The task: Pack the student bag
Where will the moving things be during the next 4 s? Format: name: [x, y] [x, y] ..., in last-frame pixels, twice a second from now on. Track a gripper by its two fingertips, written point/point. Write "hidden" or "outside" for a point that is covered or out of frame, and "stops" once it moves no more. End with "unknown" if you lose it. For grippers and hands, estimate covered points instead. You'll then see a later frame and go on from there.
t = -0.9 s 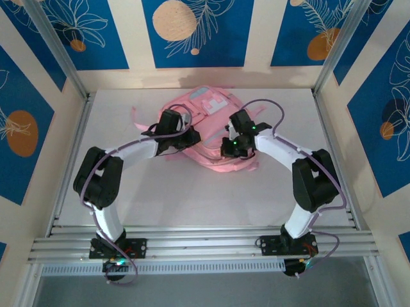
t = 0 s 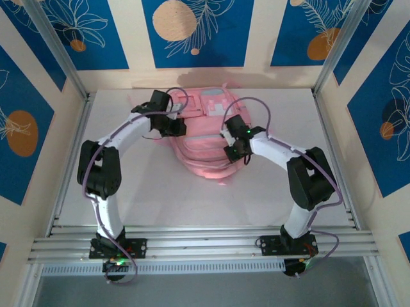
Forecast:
robot's left gripper: [185, 132]/[185, 132] [170, 125]/[177, 124] [169, 146]/[181, 141] [183, 150]/[183, 150] [184, 149]/[184, 148] [173, 146]/[192, 139] [135, 132]/[158, 136] [118, 144]/[141, 145] [121, 147]/[143, 148]
robot's right gripper: [234, 154]/[234, 154] [205, 164]/[206, 163] [199, 164]/[200, 164] [200, 164]/[200, 163] [220, 151]/[220, 151] [220, 140]/[241, 133] [263, 146]/[286, 148] [264, 143]/[286, 145] [264, 140]/[285, 142]

